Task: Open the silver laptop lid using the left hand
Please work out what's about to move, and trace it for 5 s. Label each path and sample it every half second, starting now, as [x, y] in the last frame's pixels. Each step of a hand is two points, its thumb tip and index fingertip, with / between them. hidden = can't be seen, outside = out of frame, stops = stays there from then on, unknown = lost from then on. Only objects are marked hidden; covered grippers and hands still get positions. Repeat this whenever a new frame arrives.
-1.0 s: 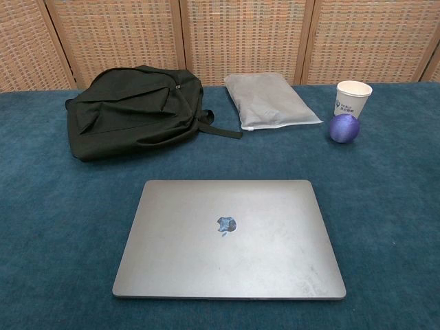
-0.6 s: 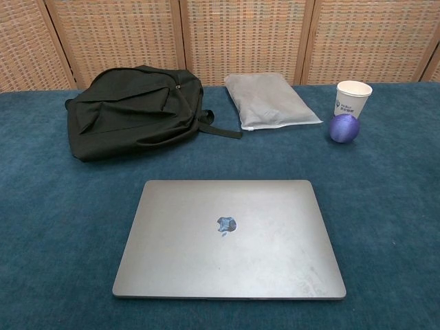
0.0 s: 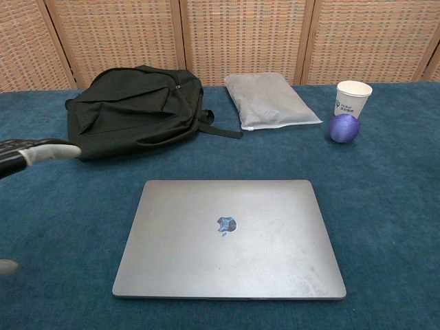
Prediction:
silver laptop: [229, 240] [229, 240] [229, 240] [229, 240] [229, 240] [235, 225] [236, 197] [235, 192] [235, 189] [235, 185] [235, 181]
left robot hand: [16, 266]/[80, 151] [140, 289]/[219, 192] [192, 313]/[279, 232] [208, 305]/[291, 230] [218, 305]/[296, 234] [227, 274]/[289, 221] [219, 212]/[262, 163] [220, 185]/[256, 135] [226, 161]/[260, 111] [220, 142]/[252, 93] [218, 134]/[250, 83]
right robot hand: outside outside outside outside outside outside outside outside [429, 219]/[387, 194] [380, 230]/[329, 222] [352, 234]/[315, 230]

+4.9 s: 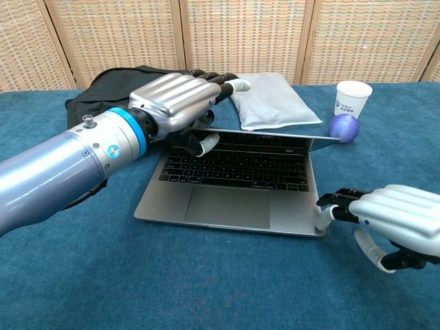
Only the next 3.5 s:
silver laptop: [235, 182] [235, 172] [235, 151] [235, 143] stops
left robot hand: [218, 136]/[250, 86] [220, 119]/[252, 67] [221, 84]/[250, 34] [212, 60]/[235, 11] [194, 48]/[213, 1] [185, 26]/[201, 0] [111, 28]/[126, 0] outside
right robot hand: [357, 232]/[320, 228] [333, 242]/[299, 238] [321, 246]/[287, 245] [325, 246]/[290, 246] [329, 244]/[295, 245] [332, 228]/[295, 228] [401, 176]/[358, 142] outside

